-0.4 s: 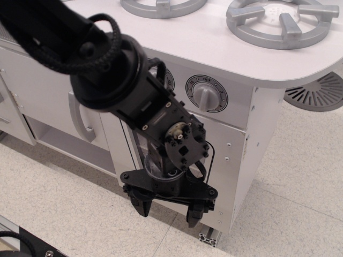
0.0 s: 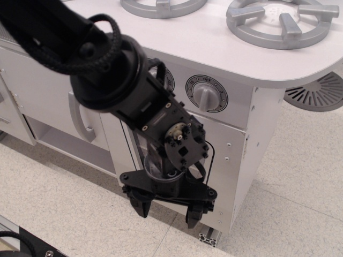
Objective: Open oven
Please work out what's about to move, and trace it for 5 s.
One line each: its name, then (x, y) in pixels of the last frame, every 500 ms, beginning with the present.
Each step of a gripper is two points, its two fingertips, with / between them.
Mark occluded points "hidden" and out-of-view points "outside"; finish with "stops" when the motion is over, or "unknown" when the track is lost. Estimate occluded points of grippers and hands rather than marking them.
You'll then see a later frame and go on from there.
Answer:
white oven door with window and gray handle: (171, 160) (171, 160) (171, 160) (171, 160) (171, 160) (170, 161) (166, 170) (161, 193) (161, 188) (161, 187) (167, 197)
black robot gripper: (145, 217)/(191, 228) (132, 198)/(171, 193) (118, 179)/(151, 158) (115, 160)/(141, 131) (130, 152)/(151, 119) (134, 155)/(156, 124) (123, 164)/(150, 134) (89, 179)/(133, 166) (93, 155)/(136, 148) (92, 134)/(133, 125) (104, 153)/(144, 143)

